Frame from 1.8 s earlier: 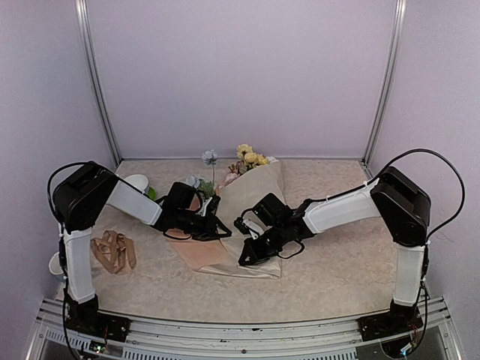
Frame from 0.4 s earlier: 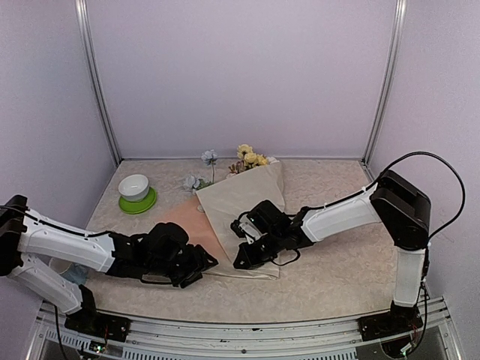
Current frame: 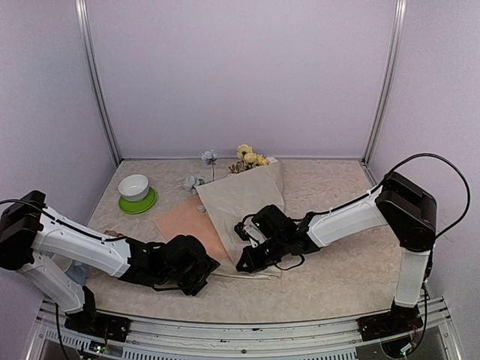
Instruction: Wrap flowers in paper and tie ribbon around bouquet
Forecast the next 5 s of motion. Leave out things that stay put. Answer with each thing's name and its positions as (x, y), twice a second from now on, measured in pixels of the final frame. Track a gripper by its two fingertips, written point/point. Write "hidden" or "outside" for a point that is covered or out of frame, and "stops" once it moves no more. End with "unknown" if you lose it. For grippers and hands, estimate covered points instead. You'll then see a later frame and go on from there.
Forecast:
cream and peach wrapping paper: (231, 223) (231, 223) (231, 223) (242, 214) (245, 213) (246, 215) (248, 216) (251, 219) stops
pale blue flowers: (209, 193) (209, 193) (209, 193) (212, 192) (214, 192) (215, 192) (224, 193) (225, 195) (226, 196) stops
robot's left gripper: (206, 281)/(218, 264) (203, 271)/(207, 262) (206, 264)/(206, 264) (229, 238)/(229, 238) (240, 242)/(240, 242) (242, 247)/(242, 247) (258, 249)/(258, 249) (255, 267)/(255, 267) (261, 263)/(261, 263) (276, 259)/(276, 259) (272, 273)/(272, 273)
robot's right gripper: (238, 269)/(238, 269) (238, 270)/(238, 270) (237, 271)/(237, 271) (233, 270)/(233, 270) (237, 266)/(237, 266) (246, 235)/(246, 235) (247, 242)/(247, 242) (259, 224)/(259, 224) (277, 245)/(277, 245) (271, 246)/(272, 246) (281, 231)/(282, 231)

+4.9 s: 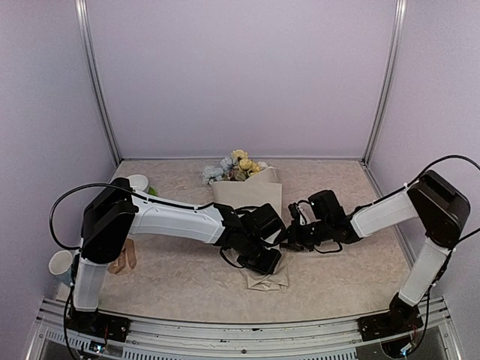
yellow and pink flowers: (250, 196) (250, 196) (250, 196) (250, 196) (250, 196) (257, 195) (263, 196) stops
pale blue flowers: (229, 196) (229, 196) (229, 196) (229, 196) (229, 196) (236, 194) (243, 193) (242, 194) stops
robot's left gripper: (272, 273)/(272, 273) (272, 273)/(272, 273) (272, 274)/(272, 274) (298, 251)/(308, 258) (281, 275)/(288, 282) (276, 280)/(282, 287) (292, 280)/(299, 289) (263, 257)/(267, 261) (255, 288)/(258, 293) (271, 262)/(272, 263) (257, 293)/(258, 295)
robot's right gripper: (276, 243)/(276, 243) (279, 212)/(287, 217) (272, 226)/(272, 227) (271, 224)/(271, 224) (271, 221)/(271, 221) (275, 211)/(275, 211) (280, 227)/(280, 227) stops

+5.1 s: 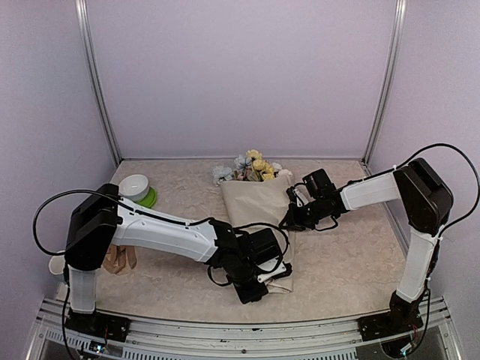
pale blue flowers: (239, 197) (239, 197) (239, 197) (248, 194) (250, 193) (248, 194) (245, 196) stops
robot's left gripper: (258, 298)/(259, 300) (303, 268)/(307, 276) (285, 283)/(290, 290) (285, 283)/(290, 290) (288, 283)/(295, 290) (268, 263)/(274, 269) (267, 268)/(273, 275) (266, 268)/(272, 277) (279, 291)/(284, 302) (251, 230)/(260, 234) (209, 206)/(218, 207)
robot's right gripper: (281, 226)/(281, 226) (281, 223)/(281, 223) (283, 218)/(284, 218) (292, 225)/(293, 225) (292, 230)/(292, 230) (292, 230)/(292, 230) (297, 211)/(305, 213) (288, 246)/(289, 246) (289, 256)/(289, 256) stops

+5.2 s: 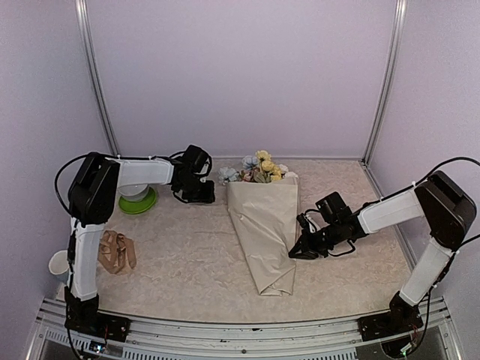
cream and peach wrapping paper: (266, 227) (261, 228) (256, 229) (241, 236) (229, 242) (229, 243) (228, 245) (228, 245) (233, 241) (244, 235) (252, 232)
yellow and pink flowers: (267, 197) (264, 198) (262, 199) (260, 200) (259, 201) (259, 202) (259, 203) (259, 203) (260, 203) (262, 204) (265, 205)
pale blue flowers: (245, 198) (228, 199) (211, 201) (208, 201) (206, 201) (206, 201) (206, 201) (205, 201) (205, 200) (209, 199) (218, 199)
robot's left gripper: (205, 200)/(215, 200) (239, 200)/(244, 201) (217, 188)/(225, 188) (233, 204)/(241, 205) (189, 193)/(204, 192) (161, 259)/(178, 250) (194, 295)/(211, 279) (190, 294)/(199, 278) (190, 279)/(190, 279) (233, 250)/(233, 250) (261, 258)/(261, 258)
robot's right gripper: (291, 255)/(291, 255) (291, 255)/(291, 255) (290, 255)/(290, 255) (277, 245)/(278, 245) (254, 260)/(255, 260) (254, 261)/(255, 261) (247, 264)/(248, 264) (240, 270)/(241, 270) (237, 275)/(237, 274) (234, 275)/(235, 275) (251, 255)/(252, 256)

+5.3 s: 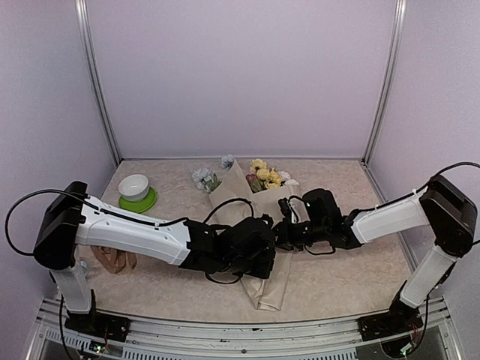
cream and peach wrapping paper: (257, 231) (265, 235) (271, 240) (275, 242) stops
pale blue flowers: (223, 199) (247, 196) (254, 197) (255, 199) (256, 199) (256, 199) (252, 199) (250, 201) stops
robot's left gripper: (270, 263)/(270, 263) (292, 280)/(292, 280) (287, 290)/(287, 290) (287, 295)/(287, 295) (286, 296)/(286, 296) (286, 296)/(286, 296) (287, 294)/(297, 305) (291, 266)/(298, 274) (289, 292)/(294, 303) stops
robot's right gripper: (262, 240)/(263, 241) (260, 253)/(261, 254) (285, 227)/(286, 228) (294, 238)/(297, 239) (316, 204)/(331, 214) (308, 231)/(313, 236) (302, 234)/(302, 234) (300, 233)/(300, 233) (300, 231)/(309, 236) (289, 237)/(303, 246) (289, 245)/(292, 248)

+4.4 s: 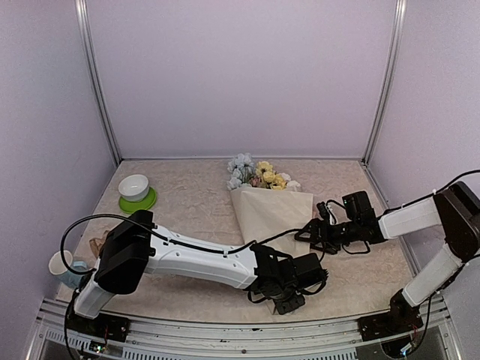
pale blue flowers: (249, 201) (248, 202) (247, 202) (245, 204) (242, 206) (241, 206) stops
robot's left gripper: (288, 292)/(293, 303) (287, 292)/(292, 303) (279, 286)/(287, 303) (267, 294)/(272, 302) (269, 310)/(273, 320) (295, 308)/(297, 316) (279, 282)/(285, 291) (143, 260)/(164, 258) (126, 264)/(144, 257) (153, 255)/(153, 254) (153, 232)/(167, 229)
robot's right gripper: (295, 238)/(311, 247) (286, 241)/(293, 247) (290, 249)/(291, 249) (291, 249)/(292, 249) (291, 251)/(291, 251) (291, 250)/(291, 250) (292, 249)/(292, 249) (291, 245)/(291, 245) stops

